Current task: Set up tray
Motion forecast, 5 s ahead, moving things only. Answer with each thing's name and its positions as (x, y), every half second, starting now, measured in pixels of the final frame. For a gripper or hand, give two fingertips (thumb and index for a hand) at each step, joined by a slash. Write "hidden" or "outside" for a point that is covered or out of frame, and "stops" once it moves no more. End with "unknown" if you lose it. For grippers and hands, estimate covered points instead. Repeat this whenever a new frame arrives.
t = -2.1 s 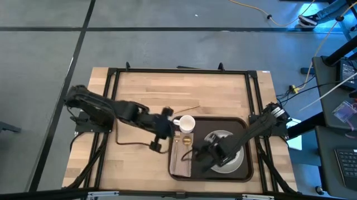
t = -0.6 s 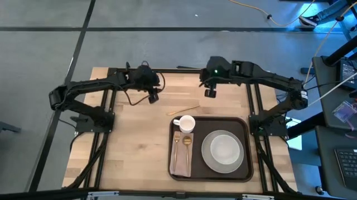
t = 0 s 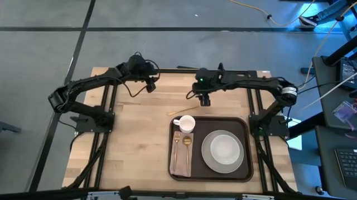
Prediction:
gold knife: (183, 110) (183, 110) (182, 108) (182, 105) (182, 93) (184, 107) (183, 124) (183, 139) (182, 151) stops
robot's right gripper: (196, 96)/(195, 89) (195, 109)/(193, 102) (195, 109)/(194, 106) (193, 105)/(193, 105) (191, 97)/(191, 97) (195, 111)/(196, 111) (188, 160)/(188, 159) (184, 168)/(184, 168) (182, 162)/(182, 162) stops

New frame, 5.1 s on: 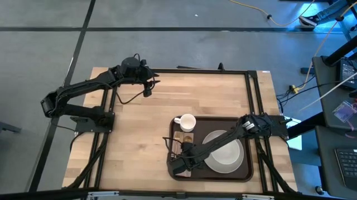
robot's left gripper: (159, 76)/(160, 81) (159, 76)/(160, 81) (158, 79)/(158, 84) (158, 85)/(158, 90) stops
robot's right gripper: (180, 162)/(182, 163) (180, 162)/(182, 162) (188, 158)/(191, 157) (186, 157)/(188, 156) (181, 159)/(182, 158) (180, 162)/(182, 160) (183, 160)/(184, 159) (188, 160)/(190, 159) (184, 162)/(189, 159) stops

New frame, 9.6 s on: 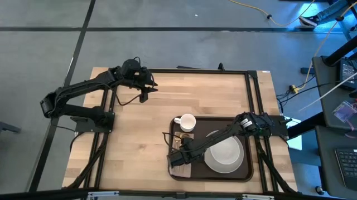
robot's left gripper: (158, 86)/(158, 90) (158, 85)/(158, 90) (158, 85)/(158, 89) (154, 74)/(155, 79) (151, 78)/(152, 83) stops
robot's right gripper: (183, 157)/(185, 158) (182, 157)/(187, 157) (190, 147)/(194, 145) (185, 131)/(186, 130) (189, 146)/(189, 146) (191, 152)/(192, 145) (188, 154)/(189, 145) (187, 152)/(188, 145) (189, 152)/(189, 145) (192, 151)/(191, 144) (194, 151)/(193, 143)

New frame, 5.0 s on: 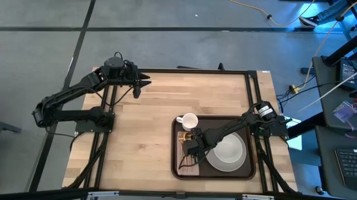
robot's left gripper: (150, 78)/(151, 82) (150, 77)/(151, 81) (149, 77)/(150, 81) (151, 77)/(151, 80) (143, 78)/(143, 81) (137, 80)/(138, 83) (136, 82)/(138, 85) (135, 84)/(136, 87) stops
robot's right gripper: (194, 151)/(193, 143) (194, 150)/(194, 142) (202, 129)/(202, 121) (213, 109)/(213, 102) (222, 96)/(223, 91) (227, 93)/(229, 89) stops

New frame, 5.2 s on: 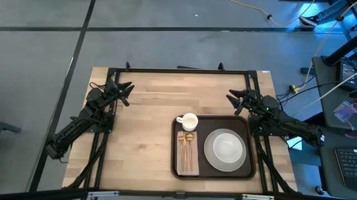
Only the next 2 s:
human hand: outside outside outside (345, 187)/(335, 183) (333, 179)/(324, 176)

